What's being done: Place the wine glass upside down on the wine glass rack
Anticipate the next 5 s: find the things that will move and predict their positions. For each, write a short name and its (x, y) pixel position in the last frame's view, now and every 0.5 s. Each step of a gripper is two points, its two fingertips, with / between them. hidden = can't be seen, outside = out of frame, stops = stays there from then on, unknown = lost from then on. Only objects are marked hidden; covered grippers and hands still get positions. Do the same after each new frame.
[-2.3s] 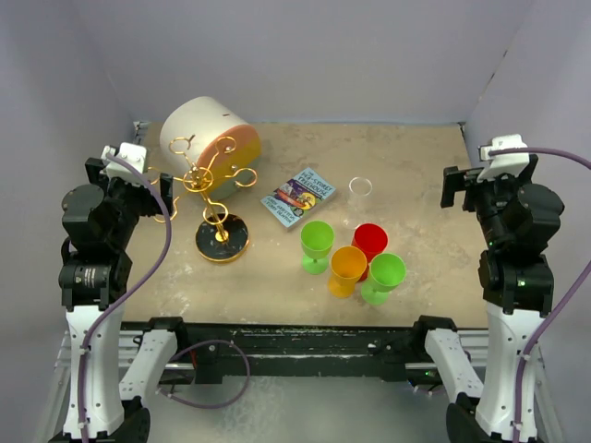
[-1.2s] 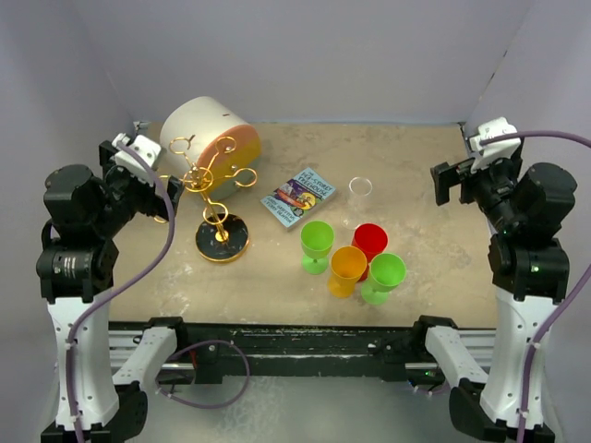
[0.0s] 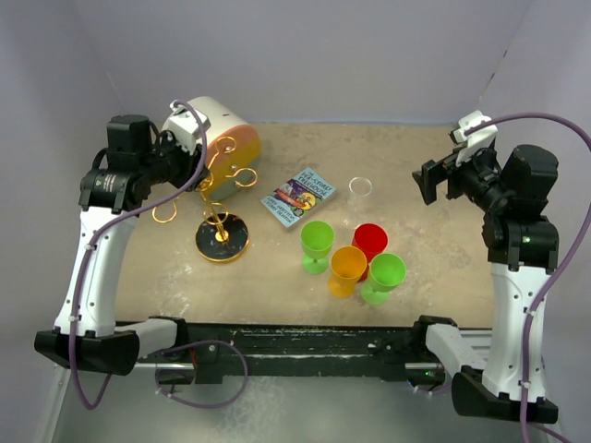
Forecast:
gold wine glass rack: (211, 197) (220, 202) (233, 199) (241, 197) stops
clear champagne flute: (433, 198) (433, 198) (433, 198) (433, 198) (433, 198) (433, 198) (433, 198) (437, 194) (424, 161) (388, 115) (351, 89)
robot's left gripper: (198, 164)/(210, 172) (214, 170)/(221, 176) (241, 165)/(247, 170) (235, 153)/(250, 170) (205, 131)/(233, 156) (196, 132)/(225, 156) (193, 131)/(223, 155) (188, 130)/(219, 154) (179, 128)/(212, 149) (187, 110)/(220, 126) (240, 97)/(265, 110)
robot's right gripper: (414, 172)/(452, 150) (412, 174)/(449, 153) (408, 176)/(443, 154) (435, 182)/(472, 170) (453, 189)/(478, 185) (442, 193)/(459, 191) (437, 197)/(448, 195) (443, 196)/(444, 196) (463, 147)/(464, 147) (417, 100)/(418, 100) (391, 71)/(391, 71)

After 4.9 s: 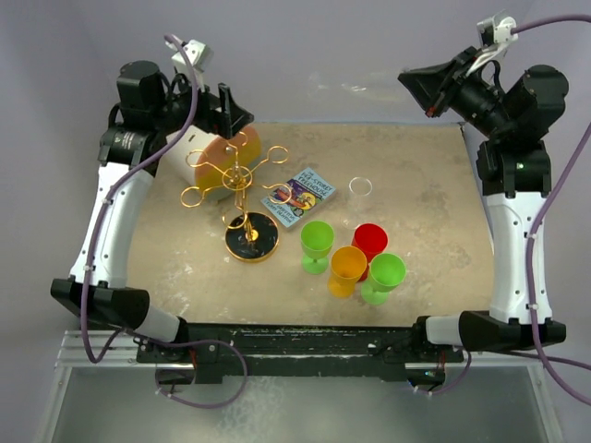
clear champagne flute: (358, 89) (336, 90) (332, 94) (333, 98) (316, 113) (251, 87) (250, 105) (267, 141) (262, 162) (257, 171) (253, 174)
robot's left gripper: (225, 101)/(252, 115) (273, 100)/(290, 110) (281, 102)/(289, 107) (285, 102)/(285, 102) (269, 97)/(269, 97) (192, 69)/(192, 69) (204, 70)/(204, 70) (239, 94)/(239, 94) (244, 113)/(244, 113) (243, 130)/(243, 130) (240, 131)/(240, 131)
robot's right gripper: (401, 74)/(401, 73) (379, 74)/(379, 74) (373, 78)/(374, 78) (370, 83)/(371, 82) (367, 104)/(390, 84) (391, 97)/(424, 75) (396, 104)/(427, 85) (401, 110)/(433, 89) (401, 114)/(433, 93) (402, 117)/(433, 97) (402, 120)/(434, 99)

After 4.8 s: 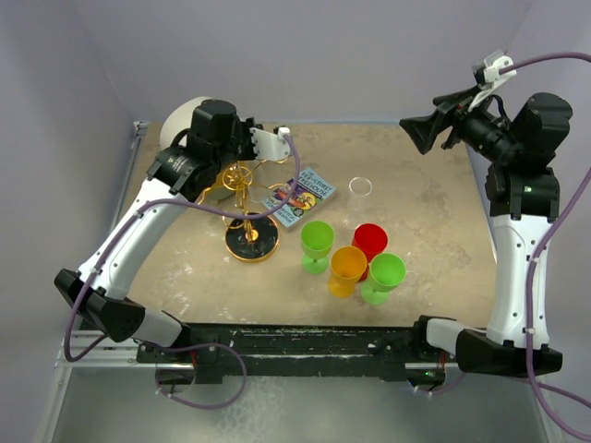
clear champagne flute: (254, 174) (252, 174) (249, 175) (250, 176) (250, 176) (249, 176) (247, 175) (244, 174) (241, 173) (239, 170) (239, 168)
robot's left gripper: (241, 129)/(241, 129) (240, 139)/(240, 139) (233, 138)/(233, 138) (234, 135)/(234, 136) (235, 136)/(236, 141) (234, 131)/(236, 142) (230, 130)/(233, 143) (227, 130)/(230, 144) (222, 133)/(226, 148) (205, 126)/(212, 149) (176, 110)/(198, 137)
robot's right gripper: (402, 120)/(433, 99) (404, 120)/(436, 99) (405, 120)/(437, 99) (405, 121)/(436, 101) (405, 122)/(436, 101) (404, 123)/(435, 102) (404, 123)/(435, 103) (405, 123)/(436, 103) (405, 124)/(436, 104) (408, 133)/(440, 112) (378, 161)/(407, 139)

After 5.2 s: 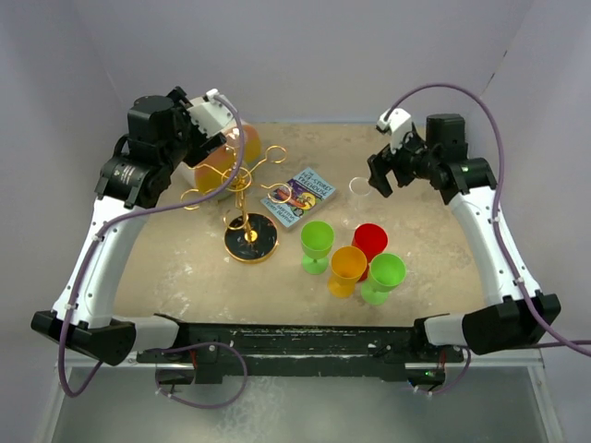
red plastic wine glass: (368, 250) (368, 250) (368, 250) (383, 225) (406, 181) (421, 126) (370, 94) (333, 91) (327, 97) (321, 103) (319, 105)
robot's left gripper: (173, 110)/(199, 138) (167, 110)/(197, 137) (167, 110)/(198, 138) (168, 110)/(198, 138) (163, 107)/(198, 136) (168, 102)/(207, 127) (189, 106)/(226, 130) (239, 99)/(263, 115) (265, 97)/(277, 104) (274, 98)/(278, 100) (278, 101)/(281, 102)
robot's right gripper: (369, 182)/(393, 160) (377, 232)/(389, 213) (377, 231)/(382, 224) (380, 229)/(380, 229) (425, 191)/(426, 191) (442, 112)/(442, 112) (391, 77)/(391, 77) (361, 75)/(362, 75) (353, 85)/(353, 85) stops

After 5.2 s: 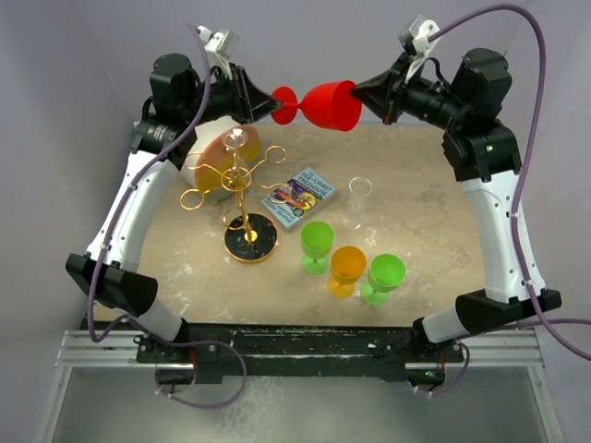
red plastic wine glass: (319, 105) (310, 107) (270, 93) (205, 109) (148, 142) (154, 167) (176, 173) (194, 174) (205, 173) (213, 172) (216, 177)
robot's left gripper: (278, 101)/(281, 102) (278, 100)/(278, 100) (226, 81)/(226, 81) (110, 63)/(110, 63) (100, 112)/(100, 112) (129, 133)/(129, 133) (168, 138)/(168, 138) (188, 140)/(188, 140) (199, 138)/(199, 138) (209, 136)/(209, 136) (214, 144)/(214, 144)
robot's right gripper: (351, 89)/(351, 89) (347, 100)/(354, 91) (361, 108)/(379, 86) (366, 116)/(392, 89) (366, 119)/(393, 92) (366, 124)/(391, 98) (370, 124)/(396, 98) (373, 125)/(399, 99) stops

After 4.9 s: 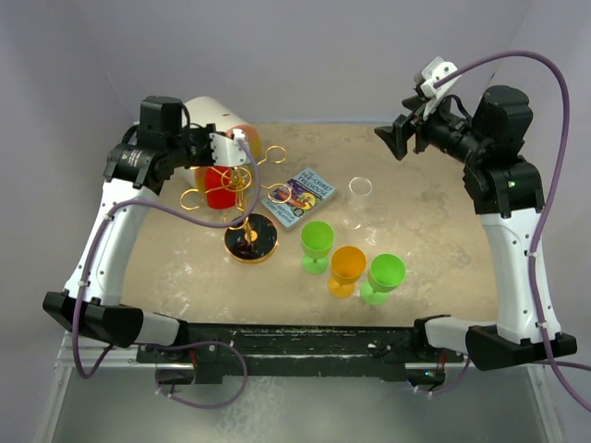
red plastic wine glass: (216, 175) (216, 180) (215, 181) (210, 182) (201, 186) (199, 186) (203, 182) (206, 179) stops
robot's left gripper: (213, 142)/(213, 142) (213, 147)/(213, 147) (209, 148)/(209, 148) (203, 149)/(203, 149) (197, 153)/(197, 153) (195, 155)/(195, 157) (194, 157)/(194, 160) (192, 161)/(192, 165) (188, 164)/(189, 171) (176, 148)/(185, 167) (138, 113)/(174, 142)
robot's right gripper: (376, 128)/(402, 102) (377, 129)/(403, 103) (380, 129)/(406, 103) (380, 130)/(407, 104) (381, 130)/(407, 104) (383, 130)/(410, 105) (384, 131)/(411, 105) (387, 131)/(414, 106) (389, 132)/(418, 106) (391, 162)/(421, 133) (387, 249)/(400, 220)

